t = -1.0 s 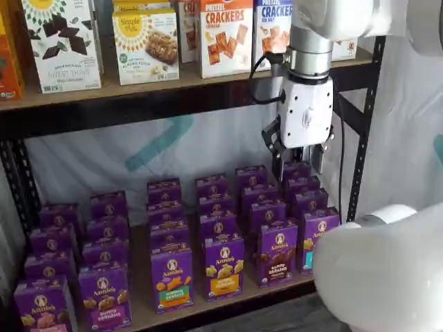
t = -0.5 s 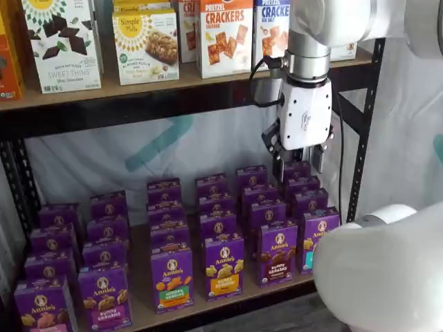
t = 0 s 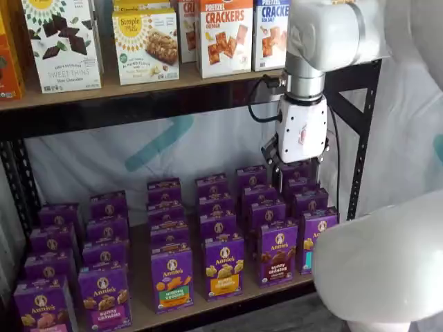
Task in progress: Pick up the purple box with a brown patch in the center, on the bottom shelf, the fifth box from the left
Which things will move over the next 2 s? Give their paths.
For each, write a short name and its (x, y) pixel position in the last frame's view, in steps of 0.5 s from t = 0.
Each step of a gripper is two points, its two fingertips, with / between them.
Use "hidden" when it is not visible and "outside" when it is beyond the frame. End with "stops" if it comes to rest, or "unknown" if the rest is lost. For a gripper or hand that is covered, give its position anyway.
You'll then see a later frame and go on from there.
gripper: (280, 193)/(317, 185) (280, 209)/(314, 201) (278, 222)/(310, 215) (275, 231)/(305, 224) (270, 236)/(299, 229)

